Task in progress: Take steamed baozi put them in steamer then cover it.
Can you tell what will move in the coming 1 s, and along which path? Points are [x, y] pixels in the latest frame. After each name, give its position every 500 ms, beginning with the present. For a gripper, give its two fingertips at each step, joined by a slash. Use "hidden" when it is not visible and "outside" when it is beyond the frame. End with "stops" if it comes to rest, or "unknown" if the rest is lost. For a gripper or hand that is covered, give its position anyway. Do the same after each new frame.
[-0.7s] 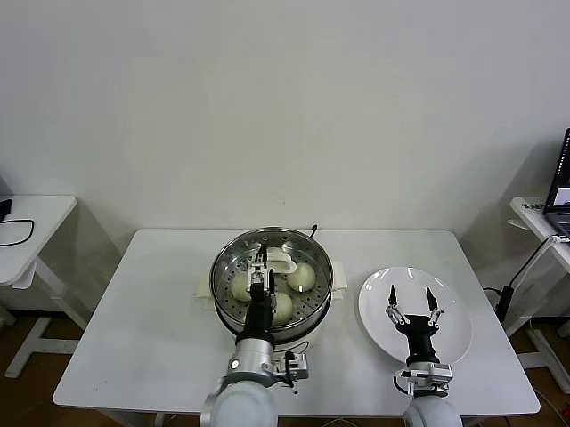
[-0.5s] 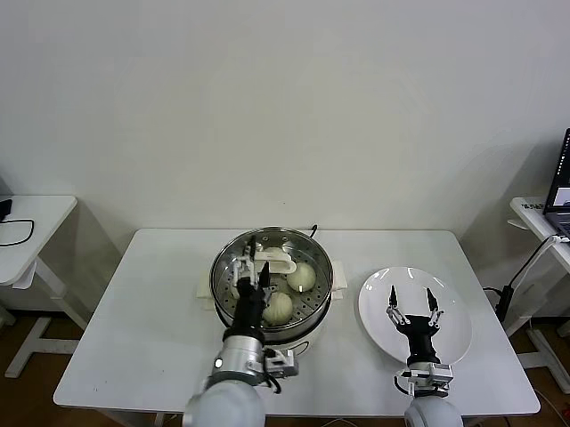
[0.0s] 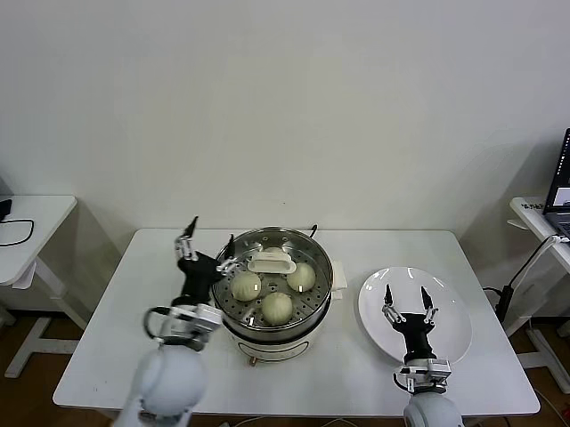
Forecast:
robot's left gripper: [200, 219]/[236, 239] [151, 243]/[191, 250] [144, 261]/[183, 264]

